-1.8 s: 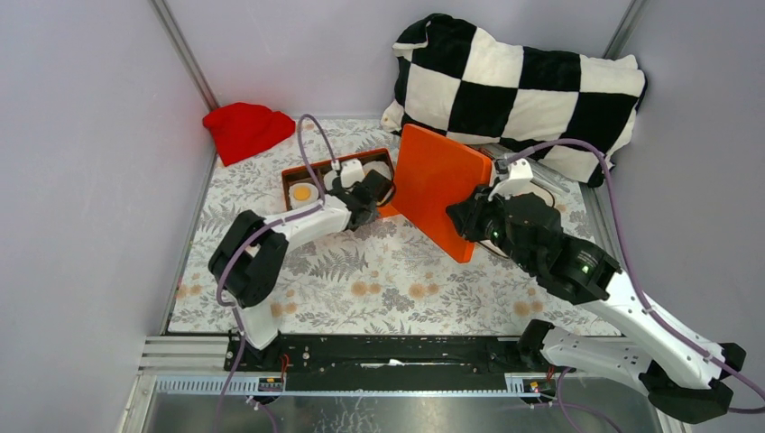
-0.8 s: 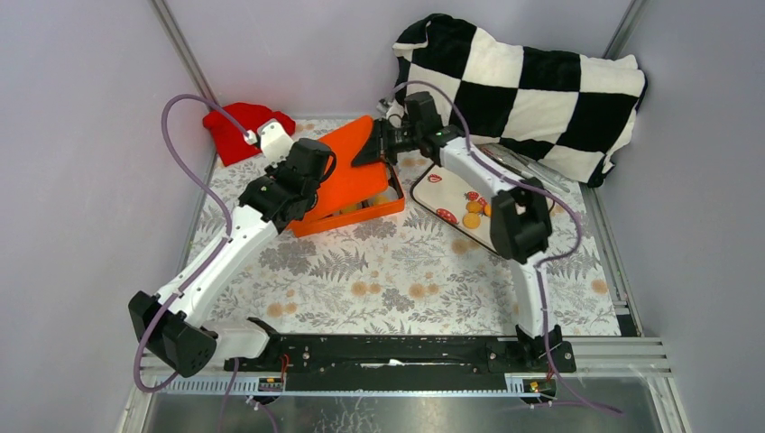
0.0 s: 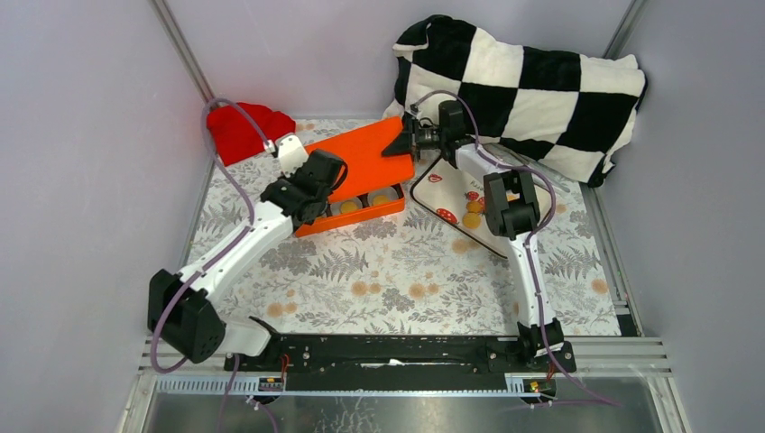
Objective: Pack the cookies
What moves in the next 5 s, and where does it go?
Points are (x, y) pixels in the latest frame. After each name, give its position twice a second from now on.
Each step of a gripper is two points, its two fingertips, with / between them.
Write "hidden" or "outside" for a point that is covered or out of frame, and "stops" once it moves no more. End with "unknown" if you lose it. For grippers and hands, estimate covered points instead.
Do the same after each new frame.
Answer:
orange box lid: (356, 163) (347, 153) (340, 172) (336, 180) (343, 180) (354, 179) (360, 179) (359, 179) (354, 179) (355, 181) (362, 185)
orange cookie box: (344, 197) (344, 197) (344, 197) (344, 197) (351, 197) (355, 198) (356, 199) (356, 199) (356, 199) (357, 199) (362, 203)
robot's left gripper: (308, 189)/(308, 189) (311, 193)/(311, 193) (308, 196)/(308, 196) (307, 198)/(307, 198) (310, 209)/(310, 209) (312, 210)/(312, 210) (317, 215)/(317, 215) (316, 209)/(316, 209) (306, 203)/(306, 203) (306, 208)/(306, 208) (310, 213)/(310, 213)
robot's right gripper: (381, 155)/(381, 157) (378, 148)/(378, 150) (369, 167)/(369, 169) (363, 174)/(364, 176) (372, 173)/(373, 175) (382, 172)/(382, 174) (391, 170)/(391, 172) (390, 170)/(390, 172) (377, 168)/(378, 170) (381, 179)/(382, 181) (390, 181)/(391, 182)

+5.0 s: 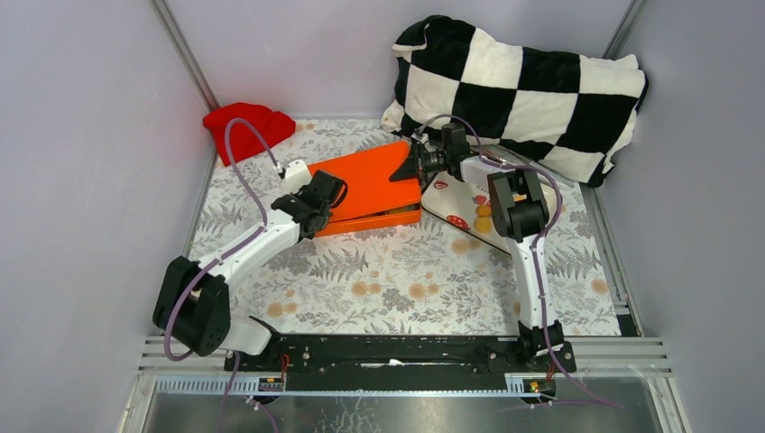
orange box lid: (362, 185) (367, 189) (370, 192) (373, 196) (374, 201) (373, 202) (371, 203) (369, 203) stops
robot's left gripper: (310, 214)/(310, 214) (313, 219)/(313, 219) (314, 218)/(314, 218) (315, 219)/(315, 219) (314, 220)/(314, 220) (316, 219)/(316, 219) (319, 217)/(319, 217) (283, 220)/(283, 220) (299, 226)/(299, 226) (300, 231)/(300, 231) (301, 233)/(301, 233)
robot's right gripper: (391, 181)/(391, 183) (395, 185)/(396, 186) (397, 189)/(398, 191) (399, 194)/(401, 197) (402, 192)/(410, 200) (418, 181)/(432, 187) (440, 182)/(443, 183) (442, 184)/(442, 184) (432, 196)/(432, 196) (424, 213)/(424, 213) (424, 211)/(424, 211)

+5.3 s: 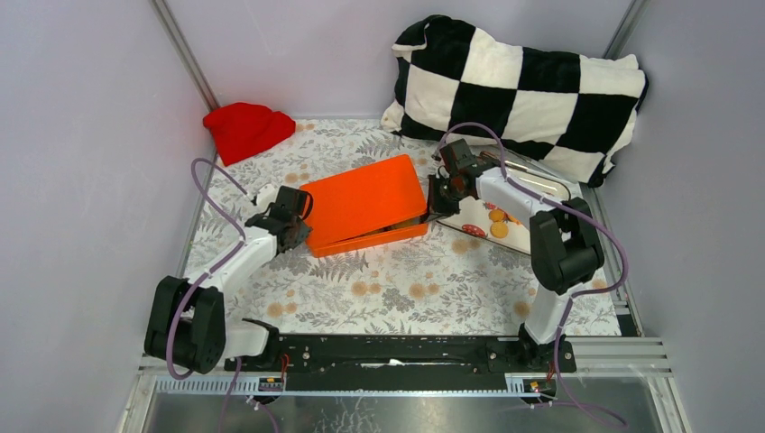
orange box lid: (362, 201) (362, 201) (364, 202) (364, 202) (362, 201) (356, 194) (353, 192) (349, 190) (347, 190) (356, 204) (366, 201)
robot's left gripper: (302, 236)/(302, 236) (307, 238)/(307, 238) (304, 231)/(304, 231) (308, 204)/(308, 204) (305, 240)/(305, 240) (306, 244)/(306, 244) (308, 242)/(308, 242) (309, 242)/(309, 242) (310, 234)/(310, 234) (308, 210)/(308, 210) (311, 228)/(311, 228)
robot's right gripper: (424, 220)/(424, 220) (427, 230)/(427, 230) (433, 221)/(433, 221) (419, 208)/(436, 209) (419, 200)/(433, 203) (407, 205)/(418, 208) (407, 204)/(417, 208) (399, 205)/(401, 207) (398, 197)/(399, 199) (409, 210)/(412, 211) (423, 192)/(426, 193)

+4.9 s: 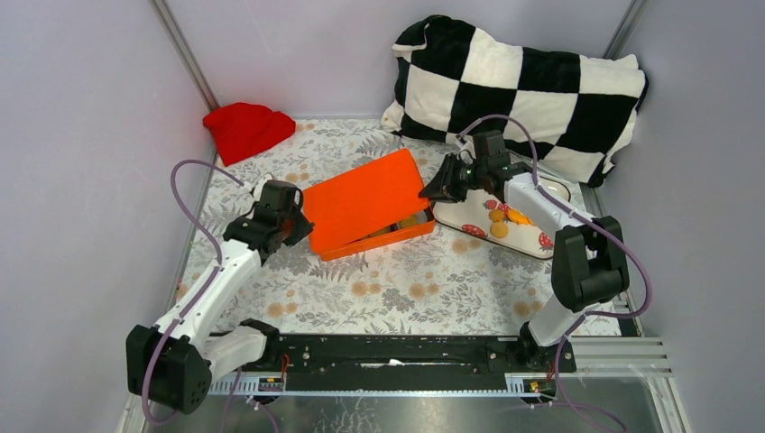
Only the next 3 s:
orange box lid: (365, 201) (372, 203) (376, 206) stops
robot's left gripper: (311, 227)/(311, 227) (315, 229)/(315, 229) (331, 226)/(331, 226) (336, 222)/(336, 222) (337, 221)/(337, 221) (330, 215)/(330, 215) (323, 203)/(323, 203)
robot's right gripper: (421, 196)/(424, 197) (431, 201)/(434, 203) (436, 205)/(441, 208) (451, 191)/(455, 192) (422, 203)/(422, 203) (428, 196)/(428, 196) (433, 188)/(439, 188)

